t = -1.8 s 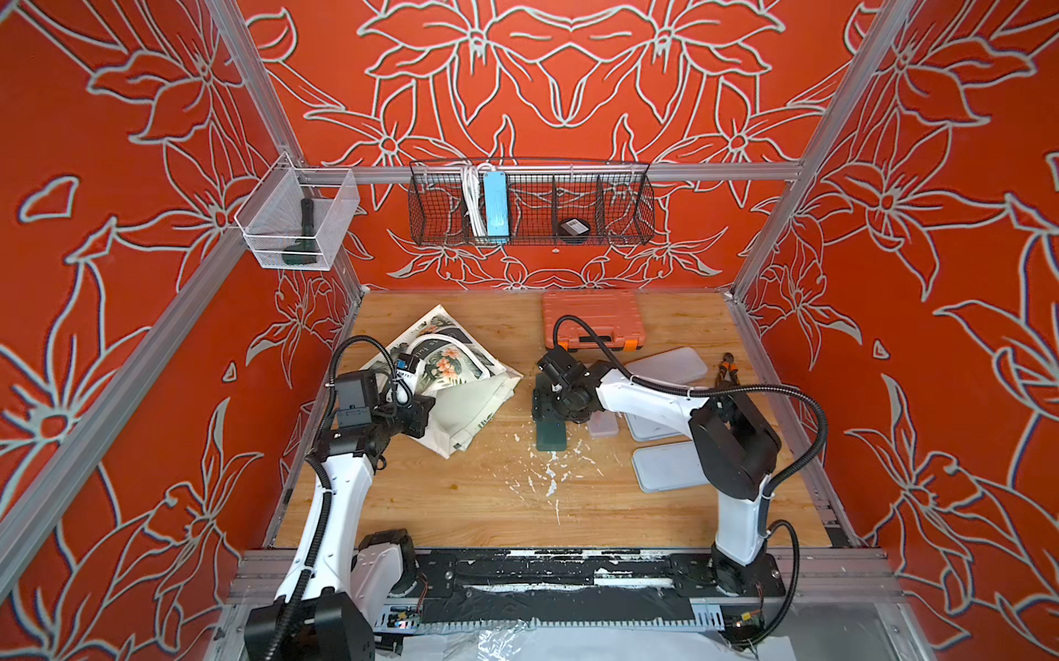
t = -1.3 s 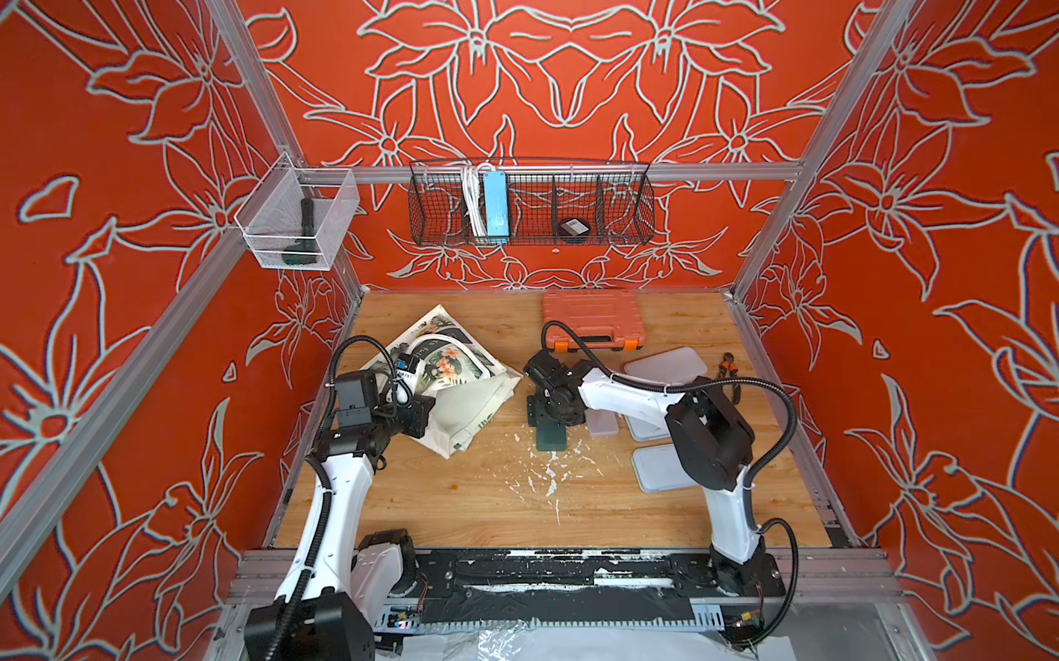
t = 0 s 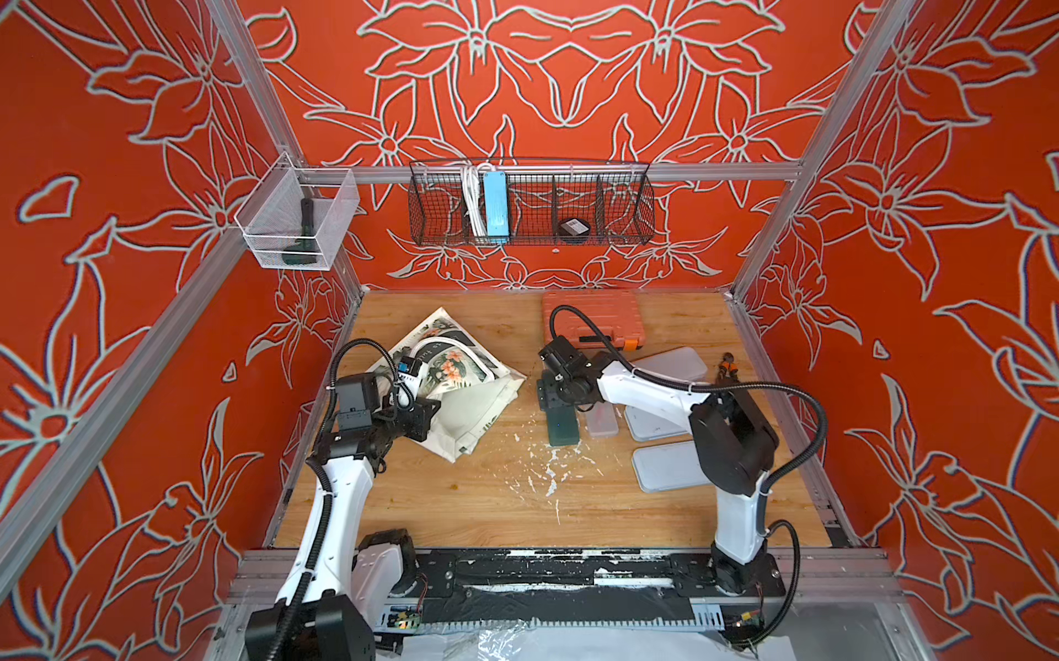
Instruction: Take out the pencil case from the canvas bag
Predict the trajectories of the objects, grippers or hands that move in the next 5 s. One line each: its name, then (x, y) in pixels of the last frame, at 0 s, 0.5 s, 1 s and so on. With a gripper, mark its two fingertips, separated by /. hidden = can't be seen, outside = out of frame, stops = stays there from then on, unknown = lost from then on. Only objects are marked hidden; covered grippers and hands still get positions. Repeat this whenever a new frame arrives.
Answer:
cream canvas bag: (452, 383) (453, 385) (461, 388) (465, 385) (466, 385) (474, 391) (468, 400) (454, 415) (468, 416) stops
robot's left gripper: (436, 399)/(438, 400) (437, 400)/(438, 401) (444, 398)/(445, 399) (447, 391)/(448, 392) (447, 388)/(449, 389) (452, 397)/(453, 398) (457, 410)/(458, 412) (457, 413)/(458, 415) (461, 427)/(462, 429) (455, 412)/(457, 414) (453, 410)/(455, 411)
robot's right gripper: (539, 397)/(570, 393) (517, 390)/(552, 387) (502, 401)/(534, 397) (489, 417)/(512, 408) (474, 438)/(494, 425) (463, 423)/(485, 416) (457, 402)/(476, 416) (446, 403)/(453, 414) (465, 404)/(473, 413) (475, 388)/(485, 392) (483, 392)/(495, 396)

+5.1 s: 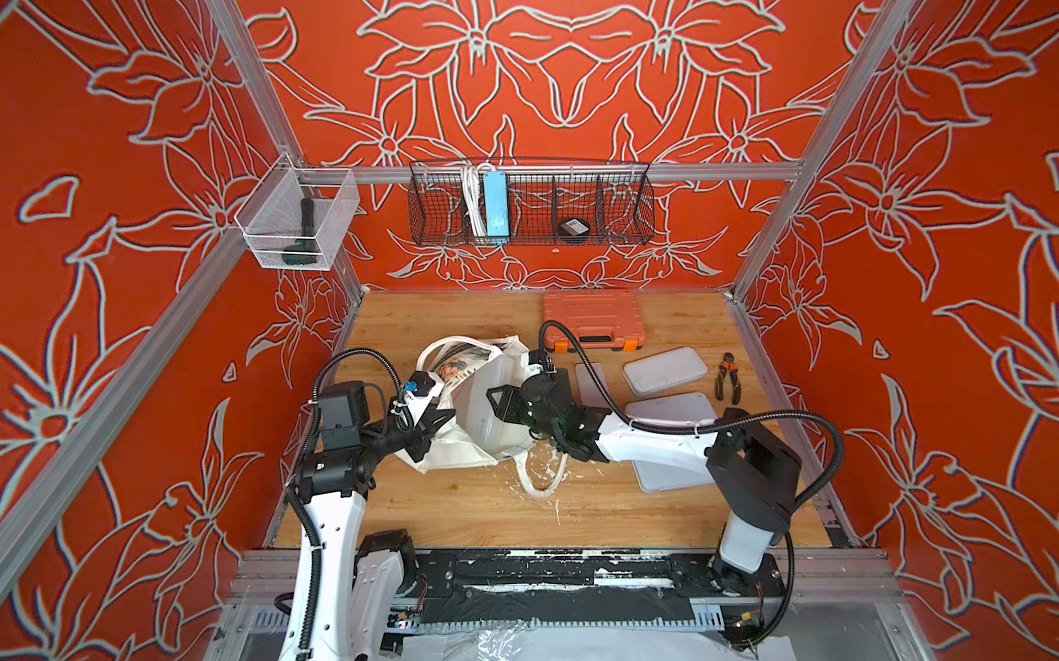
translucent pencil case: (483, 402) (489, 395) (486, 413) (483, 420) (482, 422) (482, 424) (482, 425) (482, 425) (483, 425) stops
robot's left gripper: (452, 408)/(453, 409) (445, 379)/(446, 381) (456, 404)/(457, 406) (457, 419)/(458, 421) (458, 419)/(459, 421) (457, 419)/(459, 420) (457, 415)/(458, 417) (458, 415)/(459, 417) (459, 416)/(460, 417) (459, 415)/(460, 417) (455, 407)/(457, 408)
robot's right gripper: (487, 392)/(501, 394) (493, 395)/(507, 394) (483, 409)/(498, 410) (481, 439)/(506, 440) (489, 445)/(515, 448) (501, 453)/(522, 458) (497, 449)/(512, 455) (483, 443)/(498, 447) (486, 449)/(501, 454) (485, 444)/(495, 448) (492, 433)/(500, 434)

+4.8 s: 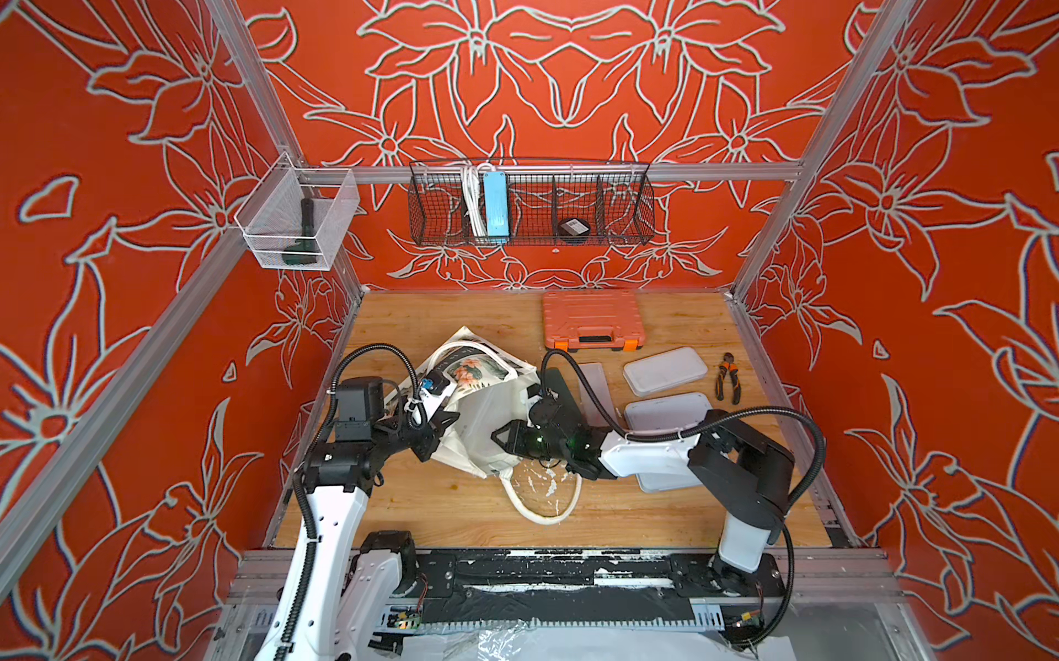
cream canvas bag: (472, 407) (472, 401) (472, 397) (473, 392) (470, 388) (466, 388) (467, 382) (467, 375) (455, 369) stops
translucent pencil case: (485, 420) (488, 414) (494, 407) (509, 403) (533, 399) (558, 389) (573, 391) (581, 408) (566, 420) (544, 430) (528, 398)
translucent pencil case: hidden hidden hidden (469, 396) (469, 393) (468, 393) (471, 385) (473, 373) (463, 360) stops
pink pencil case: hidden hidden hidden hidden hidden hidden hidden (450, 362) (437, 354) (432, 354) (427, 354)
robot's left gripper: (457, 410)/(458, 412) (452, 398)/(453, 399) (448, 392)/(449, 393) (443, 385)/(444, 385) (435, 384)/(436, 385) (433, 386)/(435, 387) (432, 372)/(434, 372) (429, 357)/(431, 357) (423, 340)/(425, 340) stops
robot's right gripper: (489, 437)/(497, 440) (496, 434)/(504, 435) (502, 428)/(510, 429) (516, 423)/(524, 425) (536, 422)/(543, 424) (566, 408)/(573, 410) (577, 410)/(584, 412) (585, 427)/(592, 430) (569, 438)/(577, 441) (549, 446)/(557, 448) (530, 415)/(538, 417)

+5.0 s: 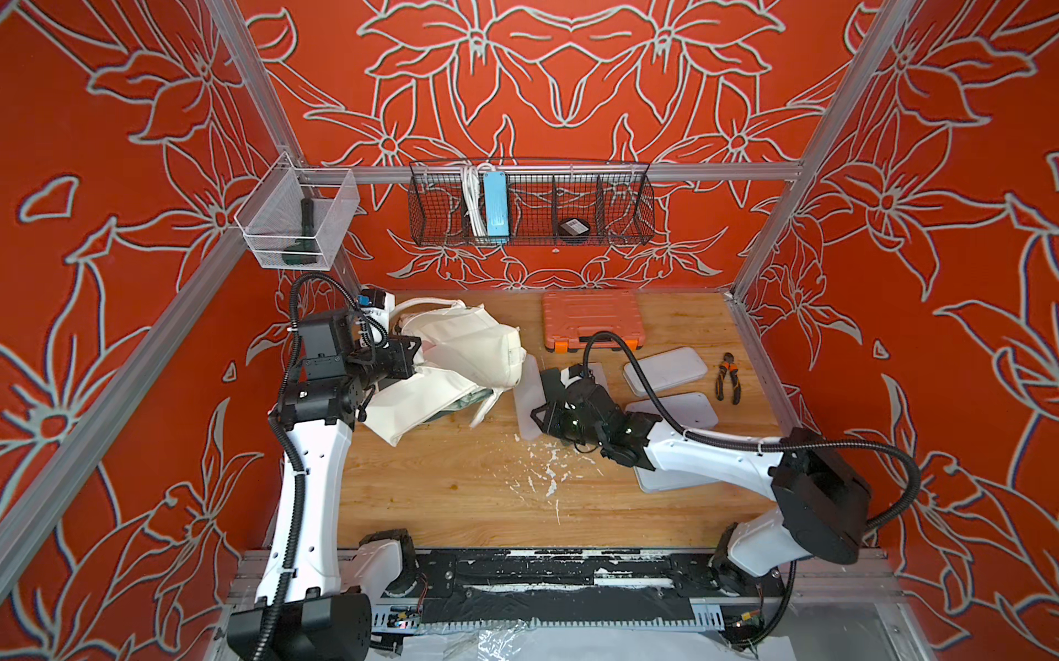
cream canvas bag: (448, 367) (447, 367) (447, 367) (449, 368) (454, 369) (464, 369) (474, 369) (485, 375) (494, 394) (493, 408) (492, 410)
translucent pencil case: (455, 359) (454, 359) (454, 359) (456, 359) (462, 362) (476, 366) (490, 371) (501, 381) (503, 400) (497, 416) (495, 420)
pink pencil case: (427, 354) (425, 354) (424, 354) (424, 354) (432, 356) (448, 357) (465, 358) (479, 363) (485, 369) hidden hidden
robot's left gripper: (418, 337)/(419, 337) (416, 336)/(418, 336) (416, 336)/(417, 336) (416, 337)/(418, 337) (418, 341)/(420, 342) (431, 351)/(433, 352) (444, 340)/(445, 340) (457, 349)/(458, 350) (462, 372)/(462, 373) (466, 400)/(466, 402) (467, 409)/(468, 411)
robot's right gripper: (530, 415)/(538, 417) (520, 396)/(527, 399) (519, 405)/(532, 410) (523, 409)/(546, 416) (525, 392)/(551, 400) (534, 384)/(564, 394) (548, 383)/(576, 392) (549, 394)/(577, 403) (523, 406)/(553, 411) (496, 419)/(528, 421) (496, 427)/(531, 425)

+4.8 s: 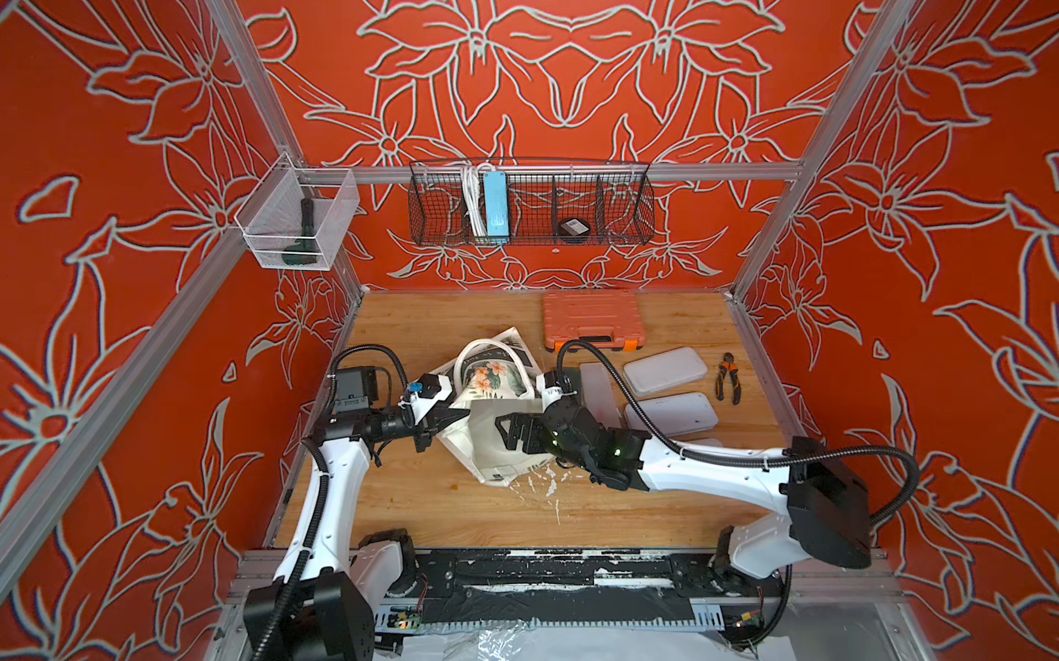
cream canvas bag: (491, 410) (492, 410) (493, 411) (493, 411) (493, 411) (492, 411) (492, 410) (491, 409) (489, 406) (486, 399) (478, 378)
translucent pencil case: (495, 420) (495, 422) (495, 424) (495, 425) (495, 425) (495, 424) (495, 424) (497, 423) (507, 420) (517, 416) (530, 403)
robot's left gripper: (467, 407)/(468, 409) (469, 415)/(469, 417) (469, 415)/(470, 417) (469, 415)/(470, 417) (469, 416)/(470, 418) (469, 418)/(470, 419) (469, 418)/(470, 420) (470, 418)/(470, 420) (469, 415)/(470, 416) (462, 395)/(463, 396) (447, 353)/(448, 354)
robot's right gripper: (495, 422)/(528, 422) (495, 443)/(532, 437) (491, 440)/(530, 435) (488, 437)/(528, 430) (479, 436)/(519, 429) (481, 437)/(516, 431) (486, 439)/(516, 433) (496, 441)/(525, 432) (496, 442)/(525, 430) (515, 440)/(543, 426) (524, 432)/(552, 418)

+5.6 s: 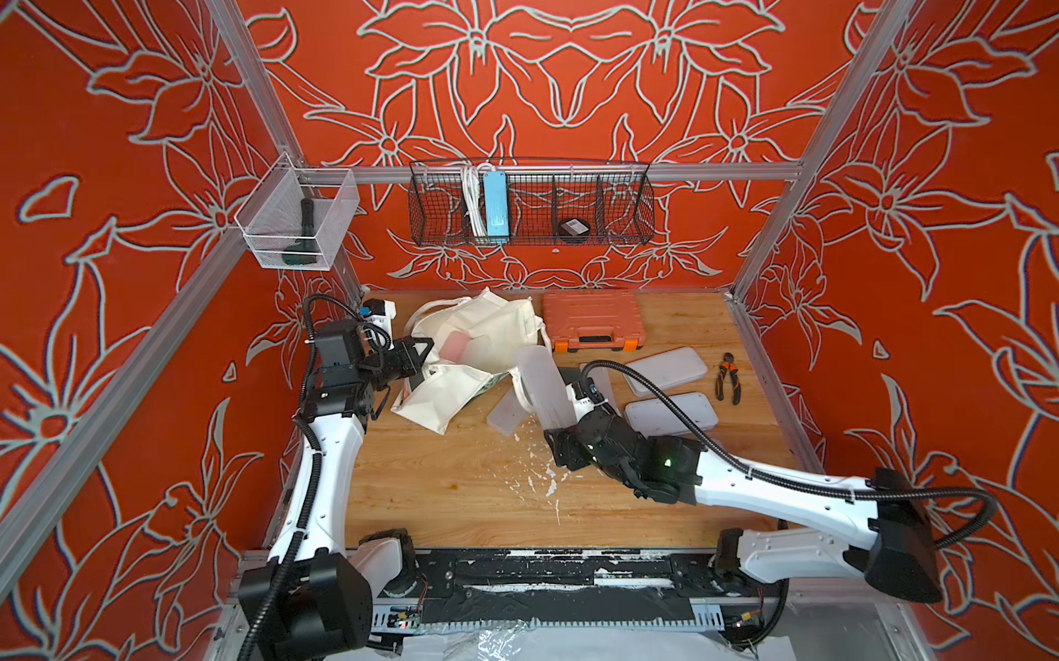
cream canvas bag: (468, 354) (457, 353) (445, 351) (434, 350) stops
translucent pencil case: (546, 388) (544, 384) (535, 374) (525, 362) (518, 347) (514, 337) stops
pink pencil case: (455, 347) (446, 347) (436, 347) (428, 348) stops
robot's left gripper: (429, 339)/(431, 339) (404, 334)/(406, 334) (399, 340)/(400, 340) (390, 347)/(391, 346) (387, 350)/(388, 350) stops
robot's right gripper: (544, 433)/(573, 423) (557, 432)/(587, 426) (535, 412)/(565, 408) (517, 391)/(545, 389) (509, 368)/(536, 368) (504, 351)/(531, 353) (507, 348)/(532, 350) (501, 340)/(526, 344) (498, 342)/(526, 347) (501, 340)/(532, 346) (514, 339)/(548, 347)

